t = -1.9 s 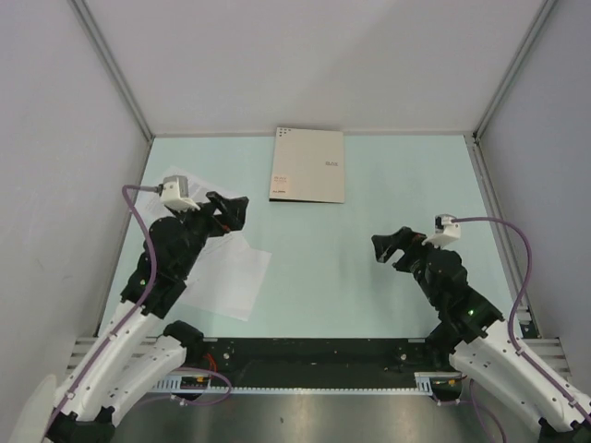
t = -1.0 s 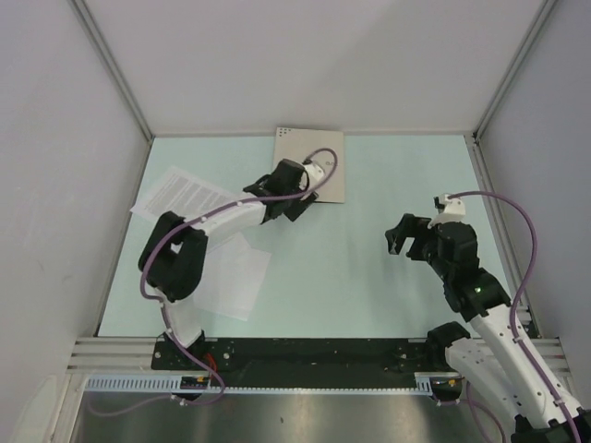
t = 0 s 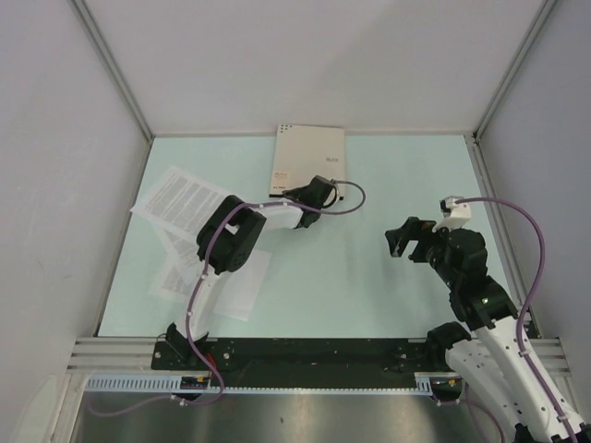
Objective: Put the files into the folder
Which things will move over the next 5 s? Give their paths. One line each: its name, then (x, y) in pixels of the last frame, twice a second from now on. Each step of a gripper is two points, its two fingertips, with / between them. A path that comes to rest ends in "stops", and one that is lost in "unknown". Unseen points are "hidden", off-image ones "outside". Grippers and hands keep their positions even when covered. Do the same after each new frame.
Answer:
beige folder with black interior: (308, 162) (313, 164) (330, 189) (341, 203) (344, 204) (372, 211) (388, 221) (379, 224) (371, 226) (369, 227) (368, 230)
robot's left gripper: (285, 192)/(285, 192) (288, 192)/(288, 192) (304, 238)/(304, 238) (321, 247)/(321, 247) (325, 250)/(325, 250) (314, 243)/(331, 256) (271, 222)/(296, 229) (256, 199)/(284, 203) (324, 184)/(342, 184) (331, 210)/(346, 209) (317, 224)/(332, 224)
robot's right gripper: (387, 232)/(418, 233) (378, 219)/(403, 228) (366, 184)/(385, 196) (346, 184)/(368, 189) (344, 193)/(352, 194) (369, 195)/(380, 195) (338, 210)/(352, 206) (297, 219)/(320, 213) (310, 214)/(328, 216) (346, 235)/(357, 241) (403, 231)/(413, 243)

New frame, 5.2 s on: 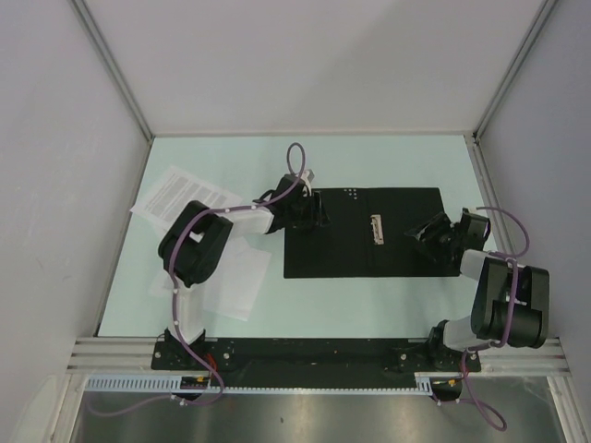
beige folder with black interior: (368, 232) (368, 232) (368, 232) (368, 231) (368, 230) (366, 231) (362, 238) (366, 246) (366, 246) (366, 245) (353, 231)
robot's left gripper: (314, 222)/(329, 222) (342, 226)/(354, 226) (350, 226)/(361, 225) (351, 226)/(362, 225) (364, 236)/(374, 238) (351, 235)/(359, 236) (340, 240)/(347, 241) (341, 244)/(348, 245) (357, 267)/(359, 267) (355, 262)/(357, 262) (353, 259)/(358, 259)
robot's right gripper: (407, 233)/(415, 245) (386, 240)/(392, 245) (377, 238)/(381, 241) (376, 238)/(376, 238) (377, 238)/(377, 238) (373, 239)/(373, 239) (362, 244)/(362, 244) (367, 253)/(367, 253) (368, 254)/(368, 254) (370, 255)/(370, 255) (359, 238)/(359, 238)

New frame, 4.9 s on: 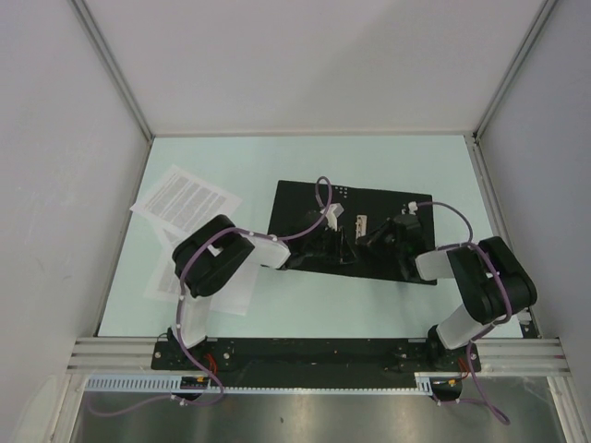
robot's left gripper: (353, 259)/(357, 259) (352, 255)/(361, 255) (349, 247)/(357, 246) (348, 247)/(355, 246) (352, 239)/(353, 239) (354, 241)/(356, 241) (356, 245)/(361, 245) (349, 248)/(360, 248) (331, 247)/(347, 251) (319, 239)/(336, 245) (312, 239)/(330, 244)
robot's right gripper: (360, 239)/(360, 239) (359, 236)/(360, 236) (358, 234)/(360, 236) (356, 235)/(356, 235) (359, 232)/(359, 232) (361, 232)/(361, 232) (362, 223)/(362, 223) (352, 207)/(362, 214) (350, 210)/(365, 218) (346, 200)/(361, 208) (349, 215)/(368, 223)

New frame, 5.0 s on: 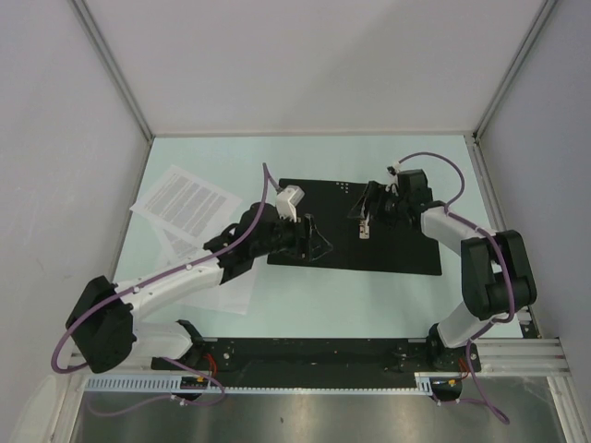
densely printed paper sheet: (187, 204) (187, 204) (187, 204) (187, 204) (187, 204) (187, 205) (190, 212) (191, 215) stops
robot's left gripper: (313, 239)/(331, 245) (305, 235)/(324, 240) (300, 234)/(319, 239) (221, 214)/(244, 199) (200, 206)/(214, 186) (195, 216)/(208, 195) (198, 234)/(212, 213) (192, 214)/(210, 195) (193, 225)/(207, 204) (197, 223)/(210, 202) (199, 222)/(212, 201)
robot's right gripper: (350, 214)/(368, 222) (341, 209)/(356, 218) (338, 190)/(353, 197) (310, 180)/(331, 183) (237, 180)/(258, 180) (232, 184)/(254, 185) (221, 193)/(242, 194) (219, 202)/(237, 200) (219, 214)/(234, 210) (210, 229)/(224, 223) (211, 220)/(223, 220)

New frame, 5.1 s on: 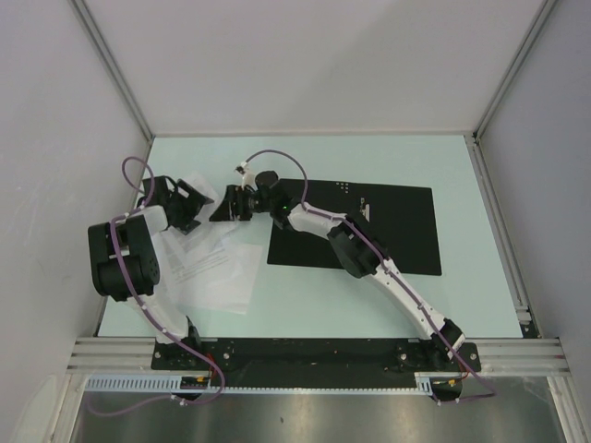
densely printed paper sheet: (190, 218) (191, 218) (198, 214) (317, 192) (385, 208) (407, 227) (406, 225) (408, 222) (405, 221) (397, 225) (396, 224)
robot's left gripper: (200, 222)/(212, 201) (202, 222)/(214, 202) (211, 191)/(231, 178) (253, 184)/(274, 177) (311, 224)/(330, 219) (317, 231)/(336, 225) stops
robot's right gripper: (210, 220)/(222, 220) (218, 222)/(222, 222) (230, 210)/(230, 210) (362, 178)/(362, 178) (421, 239)/(421, 239) (415, 247)/(415, 247) (414, 241)/(425, 252) (424, 240)/(424, 240) (419, 234)/(419, 234) (413, 238)/(413, 238) (413, 238)/(413, 238)

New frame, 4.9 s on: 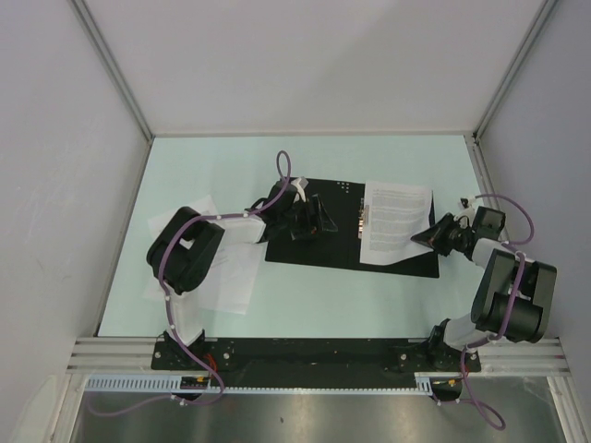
robot's left gripper: (318, 234)/(337, 228) (317, 234)/(336, 229) (317, 235)/(336, 229) (317, 236)/(336, 230) (279, 215)/(302, 208) (188, 235)/(206, 212) (178, 246)/(188, 220) stops
robot's right gripper: (413, 237)/(413, 237) (416, 242)/(416, 242) (413, 243)/(413, 243) (411, 242)/(419, 247) (428, 217)/(456, 230) (283, 190)/(311, 188) (207, 213)/(231, 206) (208, 229)/(229, 222) (201, 237)/(220, 231) (203, 235)/(223, 228) (207, 234)/(229, 227)

